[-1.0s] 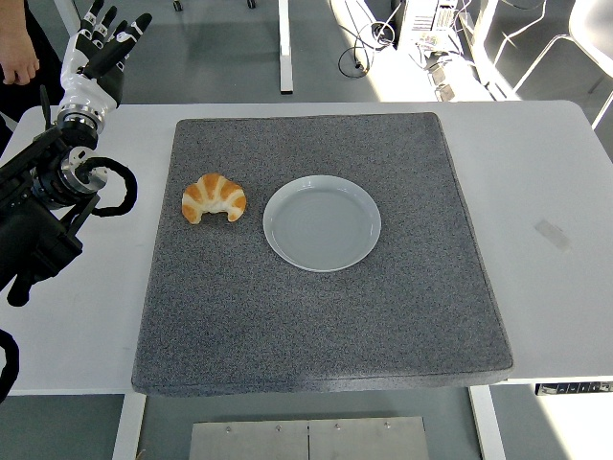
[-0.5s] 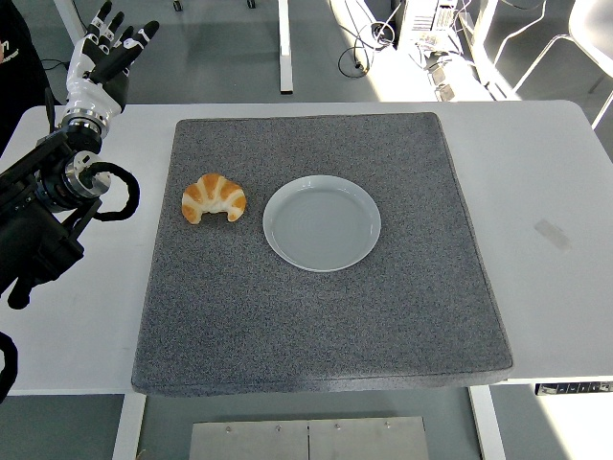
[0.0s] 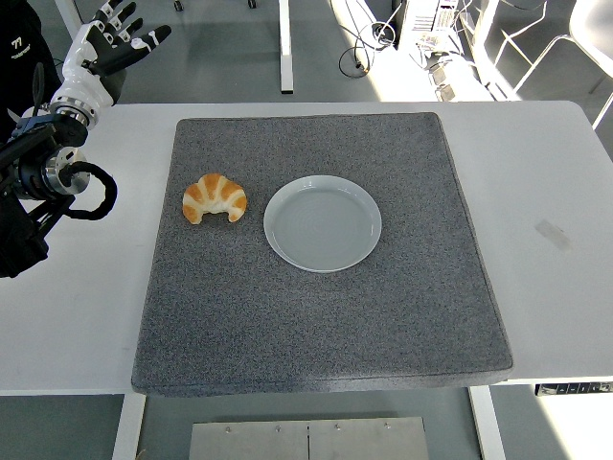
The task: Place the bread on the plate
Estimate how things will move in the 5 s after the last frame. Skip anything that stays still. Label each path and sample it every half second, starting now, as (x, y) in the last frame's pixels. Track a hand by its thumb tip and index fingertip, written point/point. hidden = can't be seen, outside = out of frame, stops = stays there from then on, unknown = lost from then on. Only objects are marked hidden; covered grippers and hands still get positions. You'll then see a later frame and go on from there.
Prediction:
croissant: (214, 197) (214, 197) (214, 197) (214, 197) (214, 197) (214, 197) (214, 199) (216, 193) (220, 172) (245, 143) (298, 161)
black and white robot hand: (169, 29)/(122, 0) (190, 38)/(157, 0) (216, 112)/(211, 38) (213, 177)/(232, 108) (198, 208)/(224, 146) (201, 220)/(228, 161) (208, 220)/(234, 172) (213, 210)/(235, 176) (219, 187)/(238, 154) (243, 158)/(264, 123) (295, 178)/(319, 144)

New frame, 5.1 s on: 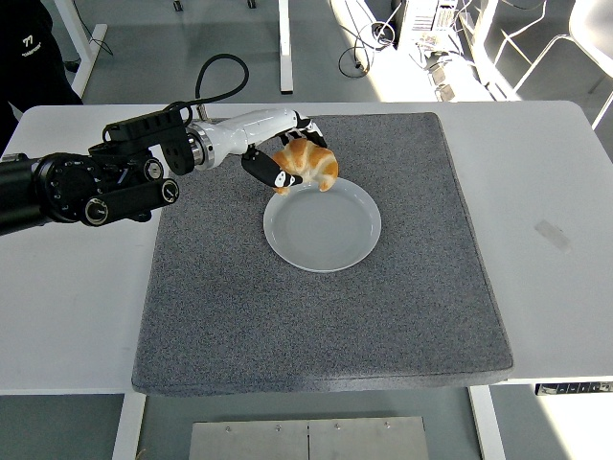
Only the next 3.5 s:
croissant: (305, 164) (319, 201) (314, 217) stops
black and white robot hand: (302, 180)/(326, 147) (316, 215)/(341, 185) (311, 230)/(337, 202) (303, 243)/(342, 184) (329, 160)/(334, 81) (268, 68)/(234, 17) (187, 11)/(136, 0) (167, 14)/(108, 0)

